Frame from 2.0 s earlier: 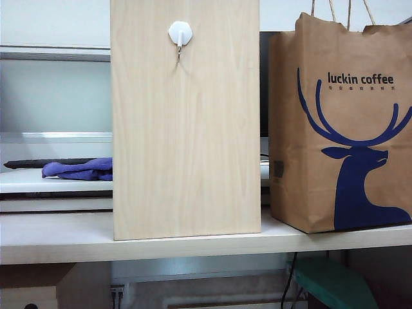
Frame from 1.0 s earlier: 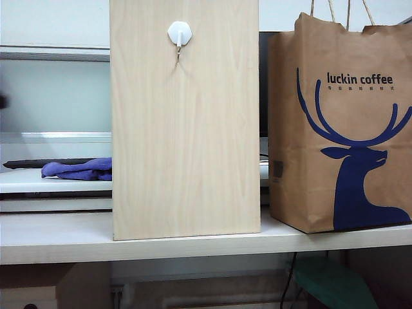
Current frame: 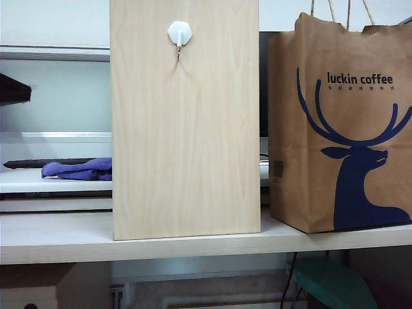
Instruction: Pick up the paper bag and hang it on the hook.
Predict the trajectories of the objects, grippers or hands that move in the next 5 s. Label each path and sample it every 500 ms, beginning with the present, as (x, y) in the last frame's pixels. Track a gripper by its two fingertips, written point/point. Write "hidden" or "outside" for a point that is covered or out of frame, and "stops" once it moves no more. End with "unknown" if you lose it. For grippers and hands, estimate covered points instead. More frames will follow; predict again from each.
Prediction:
brown luckin coffee paper bag: (343, 125) (343, 125) (345, 125) (346, 119) (367, 100) (250, 162) (192, 184) (171, 188) (158, 196) (165, 216) (142, 217)
robot's left gripper: (54, 104)/(54, 104) (54, 104)/(54, 104) (54, 104)/(54, 104) (54, 105)/(54, 105) (54, 105)/(54, 105) (32, 112)/(32, 112) (24, 114)/(24, 114) stops
robot's right gripper: outside outside (305, 10)/(326, 15) outside outside outside (161, 11)/(163, 14) (138, 9)/(141, 12) (136, 23)/(139, 25) (126, 69)/(128, 71) (141, 85)/(144, 86)

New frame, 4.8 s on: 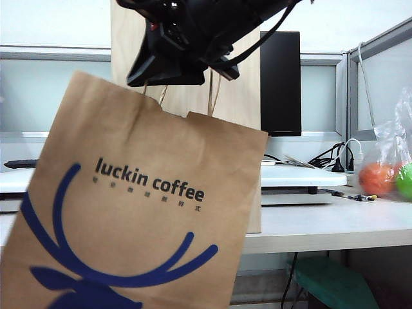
brown luckin coffee paper bag: (129, 219) (162, 214) (153, 217) (148, 227) (167, 235) stops
robot's left gripper: (21, 115)/(21, 115) (21, 115)/(21, 115) (21, 115)/(21, 115) (21, 115)/(21, 115) (21, 115)/(21, 115) (21, 115)/(21, 115) outside outside outside outside outside
robot's right gripper: (129, 80)/(132, 82) (135, 74)/(138, 75) (122, 79)/(125, 81) (122, 104)/(125, 105) (110, 106)/(134, 117) (134, 45)/(162, 64) outside outside stops

